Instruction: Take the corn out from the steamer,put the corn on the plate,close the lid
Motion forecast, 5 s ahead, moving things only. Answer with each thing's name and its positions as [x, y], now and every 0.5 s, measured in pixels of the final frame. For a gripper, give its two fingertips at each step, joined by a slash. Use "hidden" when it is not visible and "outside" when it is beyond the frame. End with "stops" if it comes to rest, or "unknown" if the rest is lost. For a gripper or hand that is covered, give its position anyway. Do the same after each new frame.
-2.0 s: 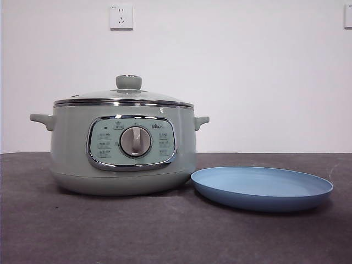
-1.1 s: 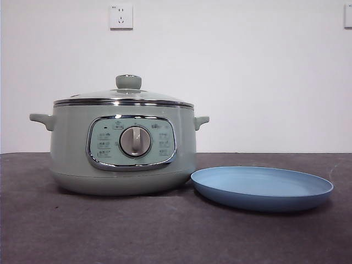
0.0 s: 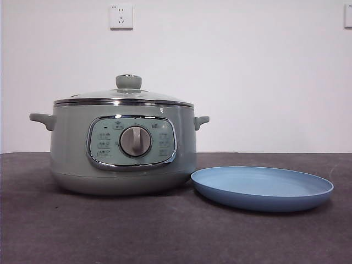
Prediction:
glass steamer lid: [124, 97] [124, 97] [124, 97] [124, 97] [124, 97] [124, 97] [124, 97] [124, 97] [124, 97] [124, 97] [120, 77]
left gripper: outside outside outside outside outside [107, 44]/[135, 25] [113, 67]/[143, 55] [117, 83]/[146, 79] [118, 87]/[142, 86] [118, 87]/[142, 86] [113, 64]/[137, 63]

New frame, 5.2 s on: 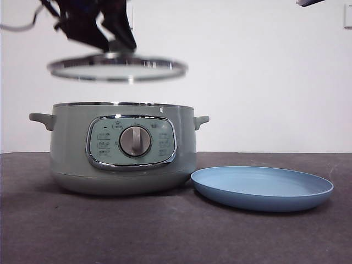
glass steamer lid: [118, 65] [86, 4] hidden hidden hidden hidden hidden hidden hidden hidden hidden
yellow corn cob: hidden hidden hidden hidden hidden hidden hidden hidden hidden [178, 10] [233, 88]
right gripper: outside outside outside [144, 18]/[182, 52] [110, 82]/[153, 96] [115, 120]/[158, 128] [107, 133]/[150, 137] [106, 140]/[142, 143] [109, 145]/[132, 147] [162, 25]/[187, 16] [220, 97]/[243, 88]

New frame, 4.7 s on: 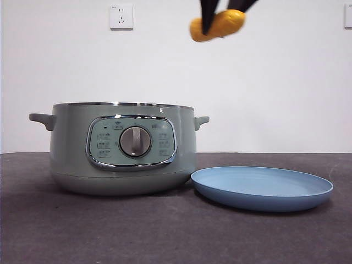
glass steamer lid: hidden hidden hidden hidden [82, 10] [102, 40] [119, 72] [122, 90] [122, 92] [124, 96] [124, 97]
yellow corn cob: [217, 25] [247, 142] [279, 178] stops
left gripper: outside outside outside outside outside [94, 23]/[120, 23] [113, 60]/[138, 58] [117, 78]/[141, 78] [117, 82]/[140, 81] [119, 86]/[142, 85] [119, 87]/[142, 86]
right gripper: [205, 35]/[228, 24] [233, 150]/[256, 143] [263, 186]/[287, 178] [255, 186]/[294, 182] [251, 148]/[300, 152] [250, 96]/[303, 106] outside outside outside outside outside

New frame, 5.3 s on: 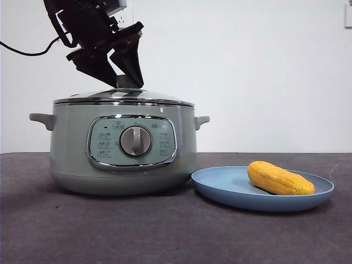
left gripper: [118, 87]/[142, 87] [112, 84]/[145, 77] [90, 37]/[123, 18] outside outside outside outside outside outside outside outside

